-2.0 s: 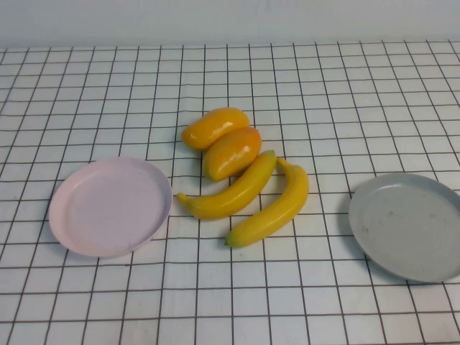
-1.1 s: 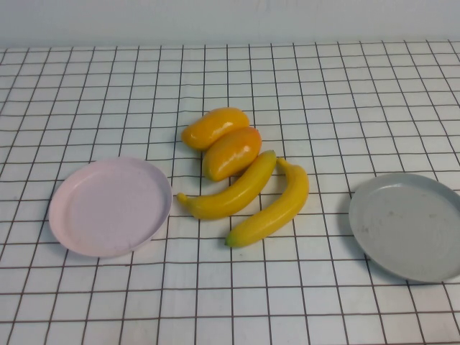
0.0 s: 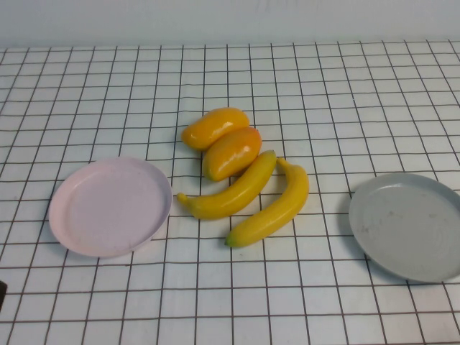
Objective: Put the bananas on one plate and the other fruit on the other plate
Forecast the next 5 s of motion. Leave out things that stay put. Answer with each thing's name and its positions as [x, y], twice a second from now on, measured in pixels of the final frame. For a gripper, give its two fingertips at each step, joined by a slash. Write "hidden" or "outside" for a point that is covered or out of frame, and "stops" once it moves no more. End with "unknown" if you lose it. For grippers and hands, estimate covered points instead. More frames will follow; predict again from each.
orange mango with green tip: [232, 153] [232, 153] [234, 152] [235, 151] [237, 152] [207, 135] [105, 179] [101, 203] [104, 213] [103, 208] [108, 213]
orange mango: [215, 128] [215, 128] [215, 128] [215, 128] [215, 128] [215, 128] [215, 128] [215, 128] [215, 128] [215, 128] [203, 130]
robot's left gripper: outside [49, 219]/[49, 219] [156, 142]/[161, 148] [216, 135]/[244, 160] [219, 152]/[243, 172] [187, 138]/[210, 158] [84, 183]/[116, 197] [66, 194]/[108, 209] [154, 103]/[187, 131] [196, 123]/[220, 151] [195, 117]/[215, 139]

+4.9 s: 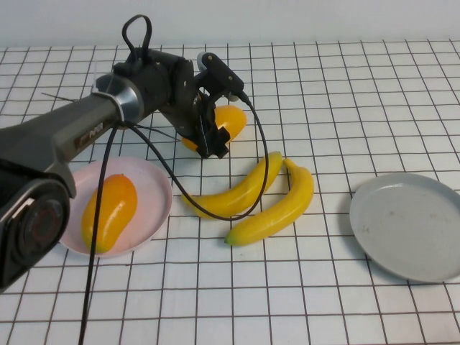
orange mango with green tip: [109, 213] [103, 212] [87, 216] [70, 214] stops
orange mango: [213, 129] [163, 137] [137, 202] [137, 213] stops
robot's left gripper: [198, 125]/[217, 146] [142, 141]/[171, 160] [113, 202]/[147, 218] [115, 192]/[133, 200] [80, 194]/[80, 194] [43, 242]/[44, 242] outside outside outside stops

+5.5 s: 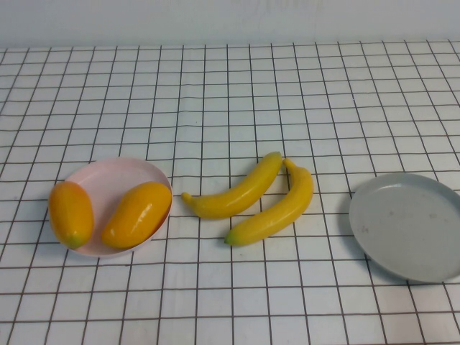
yellow banana: [277, 209] [277, 209] [277, 209] [277, 209] [277, 209] [279, 210] [297, 204] [363, 177] [459, 227] [443, 226] [441, 224]
robot's right gripper: outside outside outside [447, 193]/[447, 193] [342, 155]/[362, 153] [288, 175]/[315, 169] [289, 180]/[307, 177] [381, 141]/[401, 130] [457, 188]/outside [429, 184]/[453, 171] [322, 150]/[336, 138]

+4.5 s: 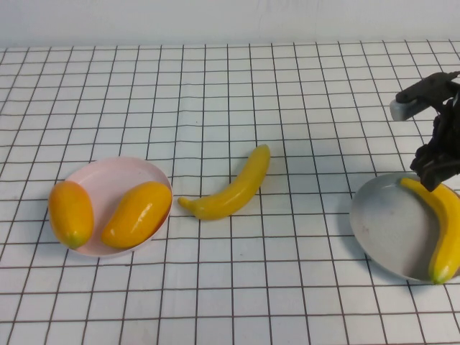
yellow banana: [234, 190] [234, 190] [235, 190] [243, 192] [359, 190] [414, 217] [411, 221] [403, 219] stops
robot's right gripper: [429, 184]/[453, 171] [322, 150]/[336, 138] [252, 171]/[280, 165] [242, 168]/[262, 169] [314, 128]/[333, 118] [396, 186]/[415, 176] [390, 186]/[409, 179] outside outside outside outside

